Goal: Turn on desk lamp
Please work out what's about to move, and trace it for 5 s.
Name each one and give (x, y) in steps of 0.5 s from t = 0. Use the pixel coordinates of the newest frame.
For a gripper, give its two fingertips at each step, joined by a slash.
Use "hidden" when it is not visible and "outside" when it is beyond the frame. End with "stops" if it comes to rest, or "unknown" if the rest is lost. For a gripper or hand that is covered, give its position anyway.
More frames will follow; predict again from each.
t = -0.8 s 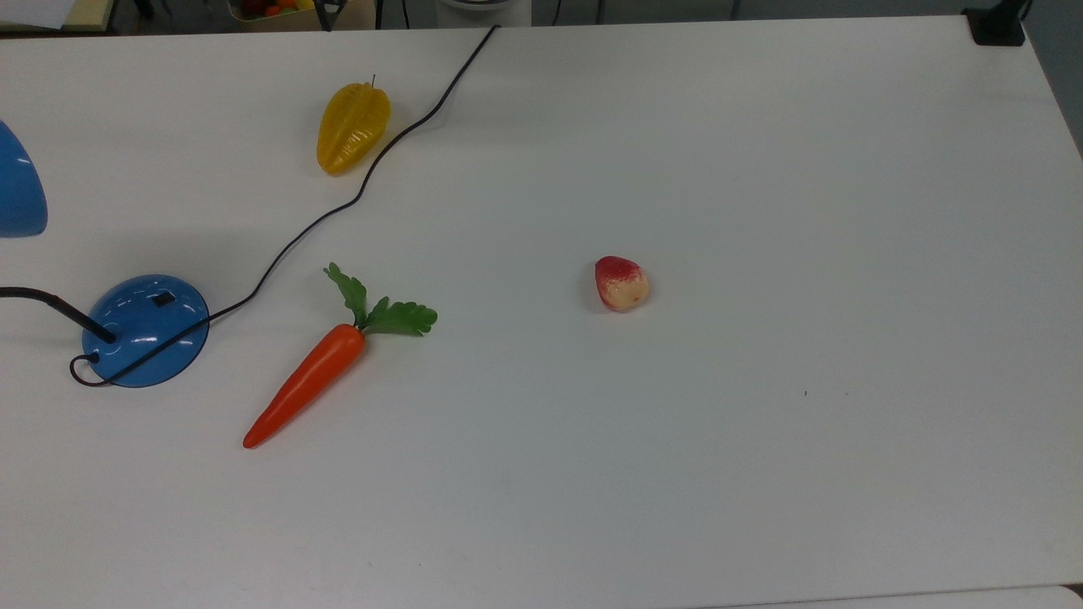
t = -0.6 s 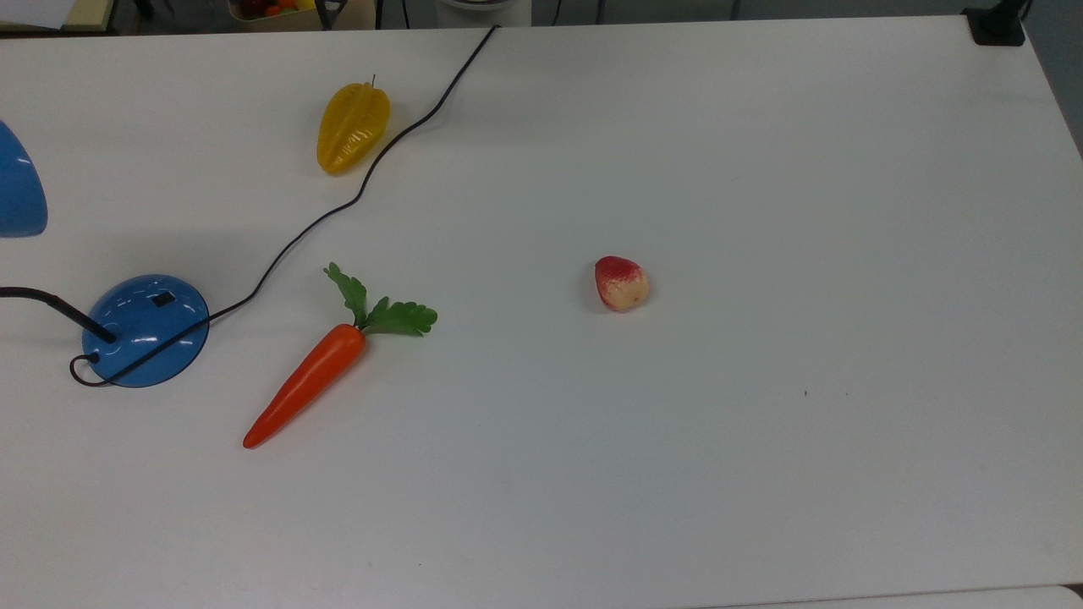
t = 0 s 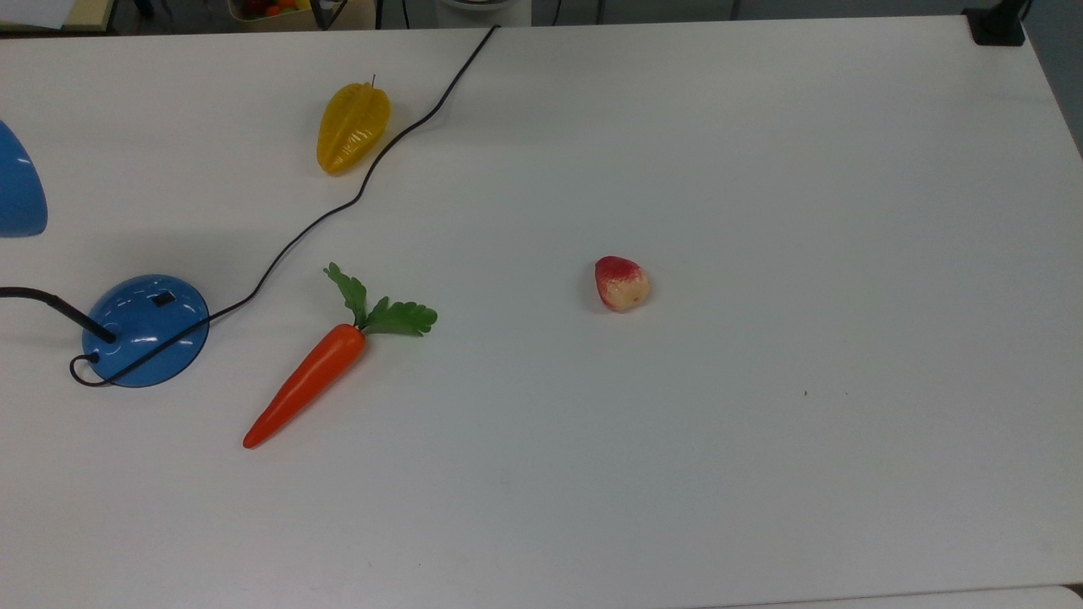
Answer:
gripper: (241, 0)/(320, 21) (286, 23)/(304, 28) (243, 110)/(244, 111) (190, 179)/(191, 179) (160, 223)/(160, 224) (137, 256)/(138, 256) (120, 271)/(120, 272) (130, 278)/(130, 279) (155, 292)/(155, 292) (152, 300)/(152, 300) (150, 304)/(150, 304)

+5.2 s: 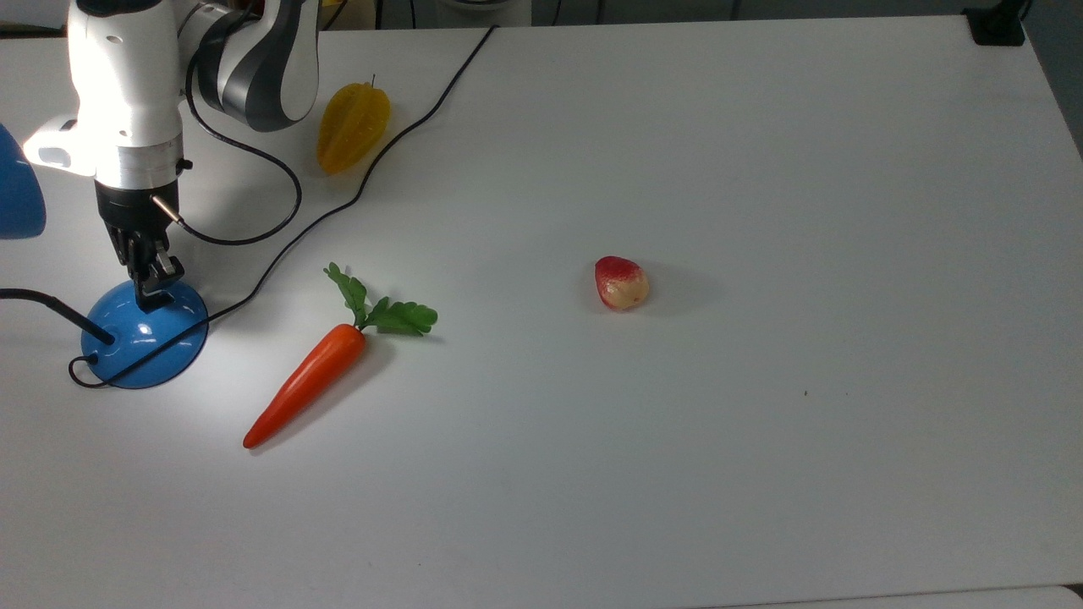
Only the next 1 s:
gripper: (149, 304)/(150, 304) (154, 293)/(154, 293) (254, 214)/(255, 214)

